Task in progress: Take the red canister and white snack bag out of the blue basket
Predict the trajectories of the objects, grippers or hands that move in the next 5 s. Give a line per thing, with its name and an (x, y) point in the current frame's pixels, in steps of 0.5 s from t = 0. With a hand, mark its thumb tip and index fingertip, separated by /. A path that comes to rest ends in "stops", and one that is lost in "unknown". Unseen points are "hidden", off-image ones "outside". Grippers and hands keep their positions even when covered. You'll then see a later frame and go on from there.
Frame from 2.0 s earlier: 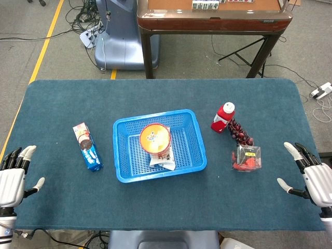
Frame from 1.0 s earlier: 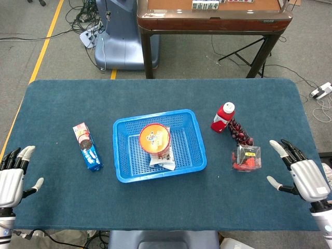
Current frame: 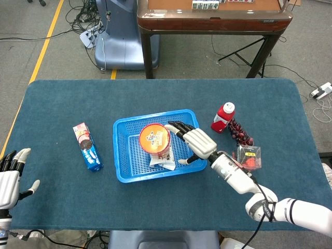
red canister with orange lid: (156, 141) (153, 142) (152, 138) (184, 125) (214, 128) (216, 131) (221, 139) stops
left hand: (38, 181)/(30, 149) (38, 181)/(30, 149) (38, 181)/(30, 149) (41, 180)/(33, 148) (44, 181)/(37, 149) (44, 181)/(38, 150) (45, 181)/(38, 150) (45, 181)/(38, 149) (41, 182)/(32, 151) stops
right hand: (179, 161)/(165, 126) (166, 159)/(153, 127) (158, 153)/(151, 124) (191, 142)/(187, 109) (219, 145)/(218, 114) (222, 145)/(220, 116) (221, 142)/(221, 111) (213, 149)/(208, 115) (188, 151)/(169, 120) (175, 153)/(151, 126) (178, 155)/(152, 133)

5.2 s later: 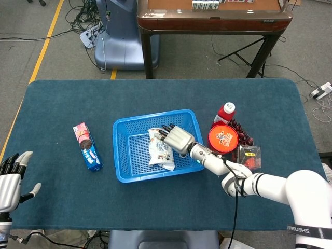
white snack bag: (161, 148) (161, 148) (154, 149) (151, 150) (152, 150) (153, 148) (157, 134) (174, 109) (175, 106) stops
left hand: (40, 184)/(32, 152) (37, 185)/(29, 153) (37, 185)/(28, 154) (35, 186)/(26, 154) (35, 186)/(26, 154) (34, 186)/(25, 155) (35, 185)/(25, 154) (34, 186)/(25, 154) (33, 187)/(23, 155) (35, 184)/(26, 153) (37, 181)/(29, 150)
right hand: (180, 156)/(155, 135) (171, 157)/(146, 137) (163, 158)/(136, 135) (160, 159)/(134, 137) (160, 158)/(139, 142) (158, 154)/(142, 141) (163, 139)/(150, 124) (179, 114)/(171, 97) (182, 104)/(174, 78) (199, 110)/(191, 82) (232, 128)/(228, 100)

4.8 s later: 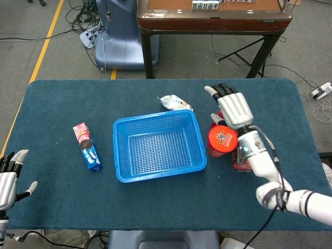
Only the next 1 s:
right hand: (212, 115)/(205, 87) (262, 148)/(261, 120) (277, 177)/(280, 149)

